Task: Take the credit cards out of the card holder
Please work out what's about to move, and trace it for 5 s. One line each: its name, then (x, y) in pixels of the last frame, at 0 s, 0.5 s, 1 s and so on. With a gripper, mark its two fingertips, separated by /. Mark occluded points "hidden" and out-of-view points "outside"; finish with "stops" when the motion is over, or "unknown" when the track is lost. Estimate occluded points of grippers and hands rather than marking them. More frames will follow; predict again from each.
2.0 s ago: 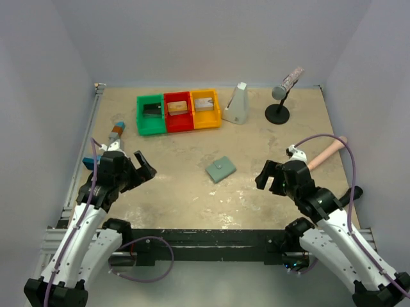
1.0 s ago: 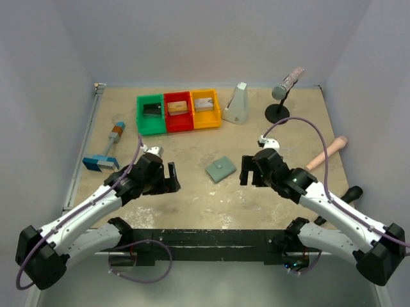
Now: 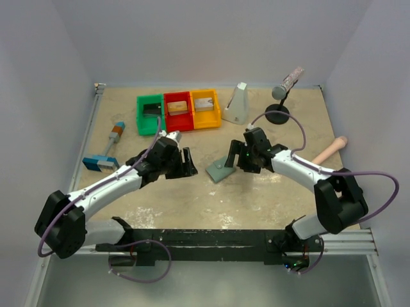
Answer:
green card holder: (221, 169) (221, 169) (220, 171) (216, 171) (215, 171) (214, 171) (212, 171) (209, 172) (205, 174) stops
robot's left gripper: (183, 174)/(196, 172) (179, 187)/(192, 185) (179, 193)/(191, 190) (181, 192)/(193, 189) (181, 192)/(193, 189) (179, 193)/(191, 189) (183, 189)/(193, 186) (188, 188)/(197, 185) (184, 182)/(192, 179) (185, 178)/(189, 175) (187, 178)/(191, 176)
robot's right gripper: (226, 165)/(244, 169) (225, 159)/(237, 161) (223, 167)/(232, 169) (213, 186)/(219, 187) (215, 182)/(230, 184) (224, 156)/(233, 157) (216, 164)/(226, 165) (206, 179)/(215, 180) (205, 186)/(219, 188) (207, 179)/(216, 182) (205, 179)/(211, 182)

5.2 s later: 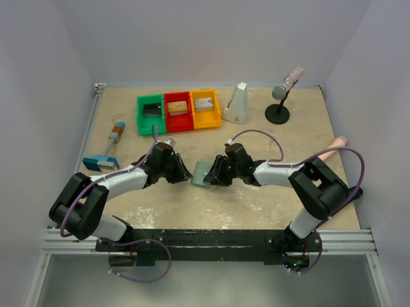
green card holder: (202, 175) (202, 174) (202, 174) (203, 174) (213, 176) (224, 188) (230, 199) (225, 199) (222, 198) stops
robot's left gripper: (188, 178)/(192, 176) (188, 180)/(192, 178) (188, 180)/(191, 178) (188, 177)/(191, 176) (183, 176)/(191, 173) (192, 179)/(196, 178) (205, 187)/(206, 190) (216, 192)/(217, 194) (218, 189)/(217, 192) stops
robot's right gripper: (204, 180)/(210, 182) (203, 181)/(207, 183) (203, 181)/(205, 182) (206, 183)/(206, 183) (216, 183)/(216, 183) (233, 201)/(233, 201) (237, 211)/(237, 211) (232, 210)/(232, 210) stops

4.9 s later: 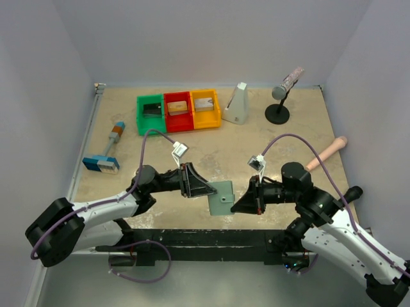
green card holder: (221, 198) (220, 198) (212, 193) (199, 183) (200, 184) (204, 186) (206, 188) stops
robot's left gripper: (217, 189)/(216, 190) (217, 189)/(217, 190) (210, 178)/(211, 179) (193, 174)/(196, 174) (195, 174)/(197, 174) (199, 178)/(202, 178) (201, 181)/(204, 180) stops
robot's right gripper: (231, 208)/(231, 208) (232, 208)/(232, 208) (238, 200)/(250, 189) (229, 176)/(255, 166) (216, 173)/(241, 165) (206, 182)/(222, 173) (207, 185)/(218, 178) (207, 186)/(216, 180) (208, 185)/(213, 182) (209, 184)/(211, 183) (215, 186)/(223, 181)

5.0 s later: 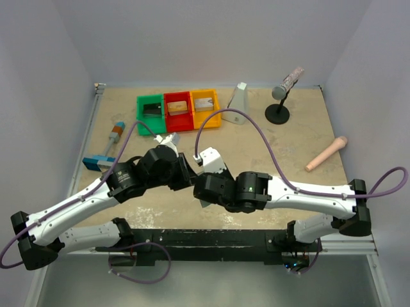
green card holder: (207, 190) hidden hidden hidden hidden hidden hidden hidden hidden (217, 190) (215, 193)
robot's left gripper: (199, 181)/(202, 181) (200, 182)/(203, 181) (201, 182)/(204, 181) (204, 181)/(206, 180) (204, 181)/(207, 180) (206, 181)/(208, 180) (207, 182)/(209, 181) (208, 183)/(210, 182) (209, 182)/(211, 182) (208, 187)/(210, 187) (205, 188)/(207, 188)
robot's right gripper: (215, 186)/(223, 181) (209, 189)/(218, 182) (212, 187)/(218, 183) (215, 185)/(218, 182) (215, 184)/(220, 181) (217, 183)/(218, 182) (218, 182)/(218, 182) (222, 182)/(222, 182) (224, 180)/(224, 180) (231, 175)/(231, 175) (232, 178)/(243, 172)

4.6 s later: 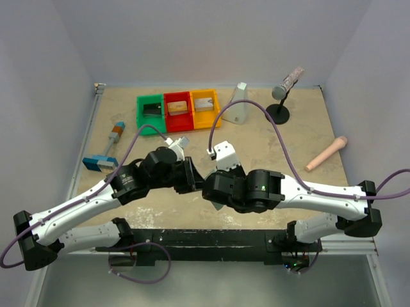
green card holder: (217, 190) (214, 194) (212, 198) (218, 206) (220, 210) (220, 211) (219, 214) (218, 218) (216, 222) (216, 223) (216, 220)
robot's left gripper: (208, 187)/(210, 187) (203, 189)/(205, 189) (204, 193)/(205, 194) (209, 201)/(209, 204) (211, 204)/(210, 207) (211, 204)/(210, 207) (211, 207)/(210, 210) (209, 211)/(208, 213) (206, 214)/(204, 218) stops
robot's right gripper: (231, 175)/(231, 175) (229, 184)/(237, 179) (216, 198)/(219, 196) (227, 199)/(232, 193) (228, 204)/(236, 194) (229, 204)/(236, 194) (227, 201)/(235, 191) (222, 205)/(229, 195) (219, 214)/(225, 202) (214, 215)/(219, 203) (211, 212)/(217, 201)

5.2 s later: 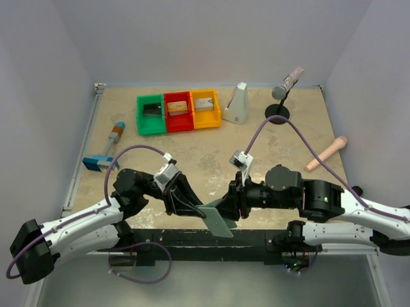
green card holder: (217, 218) (218, 213) (218, 204) (221, 198) (219, 198) (220, 198) (221, 198) stops
robot's left gripper: (208, 211)/(206, 214) (207, 183)/(204, 203) (205, 180)/(207, 196) (207, 188)/(205, 200) (209, 191)/(209, 197) (208, 191)/(208, 197) (207, 193)/(207, 195) stops
robot's right gripper: (211, 209)/(214, 205) (219, 206)/(219, 206) (226, 193)/(226, 193) (233, 190)/(233, 190) (230, 189)/(230, 189) (232, 188)/(232, 188) (233, 189)/(233, 189) (233, 189)/(233, 189) (234, 190)/(234, 190) (234, 190)/(234, 190) (230, 192)/(238, 189)

